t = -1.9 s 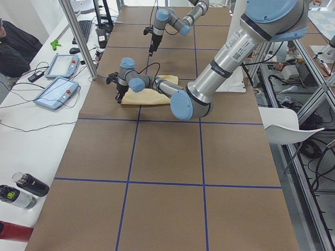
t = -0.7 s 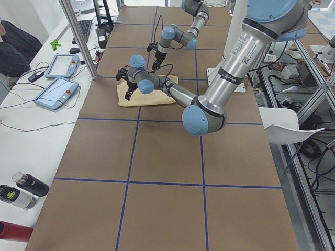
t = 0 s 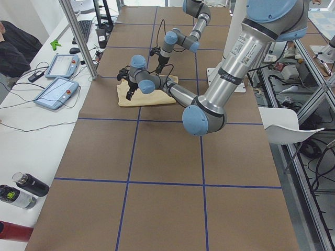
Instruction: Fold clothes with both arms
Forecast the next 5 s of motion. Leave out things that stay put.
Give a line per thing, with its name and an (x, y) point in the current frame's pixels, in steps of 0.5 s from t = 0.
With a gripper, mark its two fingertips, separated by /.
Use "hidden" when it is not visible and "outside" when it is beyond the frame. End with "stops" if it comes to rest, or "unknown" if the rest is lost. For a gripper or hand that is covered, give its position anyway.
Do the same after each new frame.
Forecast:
pale yellow garment: (148, 91) (148, 91) (148, 91) (148, 91) (148, 91) (148, 91) (148, 91) (148, 90) (152, 87) (155, 84) (157, 83)
robot's right gripper: (157, 76)/(160, 73) (160, 77)/(161, 75) (160, 77)/(161, 75) (161, 77)/(162, 75) (161, 76)/(162, 74) (161, 76)/(162, 75) (161, 76)/(162, 75) (161, 76)/(161, 76) (167, 68)/(167, 68) (171, 67)/(172, 66) (169, 73)/(171, 67)

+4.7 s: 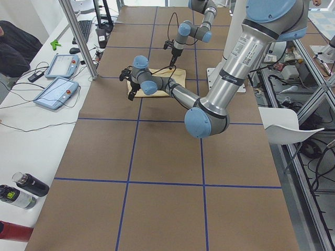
robot's left gripper: (132, 100)/(138, 91) (133, 101)/(139, 91) (133, 101)/(139, 92) (134, 101)/(140, 92) (134, 101)/(140, 92) (134, 101)/(140, 92) (134, 101)/(140, 91) (138, 98)/(143, 88) (166, 90)/(169, 79) (181, 92)/(182, 82) (185, 93)/(185, 87)
robot's right gripper: (170, 69)/(172, 66) (170, 73)/(169, 67) (169, 71)/(167, 67) (169, 71)/(168, 69) (169, 71)/(168, 69) (169, 68)/(169, 68) (171, 65)/(171, 64) (170, 65)/(170, 59) (171, 62)/(171, 56) stops

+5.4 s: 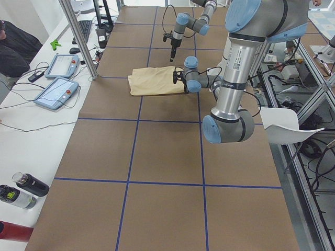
robot's right gripper: (171, 62)/(172, 56) (171, 62)/(172, 56) (174, 64)/(177, 59) (181, 69)/(187, 65) (182, 71)/(188, 68) (182, 72)/(187, 69) (180, 74)/(185, 72) (180, 75)/(185, 73) (181, 75)/(185, 73) stops

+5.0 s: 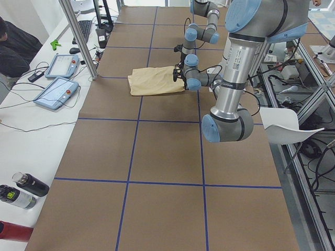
pale yellow garment: (157, 81) (159, 80) (168, 78) (174, 77) (171, 78) (168, 80) stops
robot's left gripper: (185, 88)/(185, 88) (186, 83)/(186, 83) (195, 69)/(195, 69) (190, 70)/(190, 70) (171, 76)/(171, 76) (159, 81)/(160, 81) (153, 84)/(153, 83) (145, 87)/(149, 78) (138, 98)/(146, 89) (129, 130)/(142, 121) (143, 174)/(154, 158)
robot's right gripper: (182, 73)/(183, 73) (183, 69)/(184, 68) (196, 54)/(196, 54) (185, 56)/(185, 56) (168, 63)/(168, 63) (160, 66)/(161, 66) (156, 64)/(158, 63) (150, 55)/(156, 51) (155, 35)/(159, 29) (163, 13)/(164, 7) (175, 3)/outside

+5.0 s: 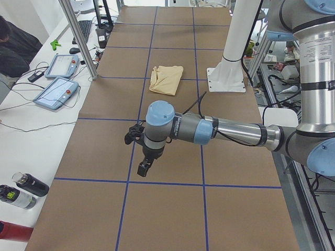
robot's left gripper: (143, 174)/(154, 158) (164, 191)/(169, 171) (168, 185)/(173, 166) (167, 174)/(173, 157) (167, 171)/(173, 154) (168, 172)/(174, 155) stops

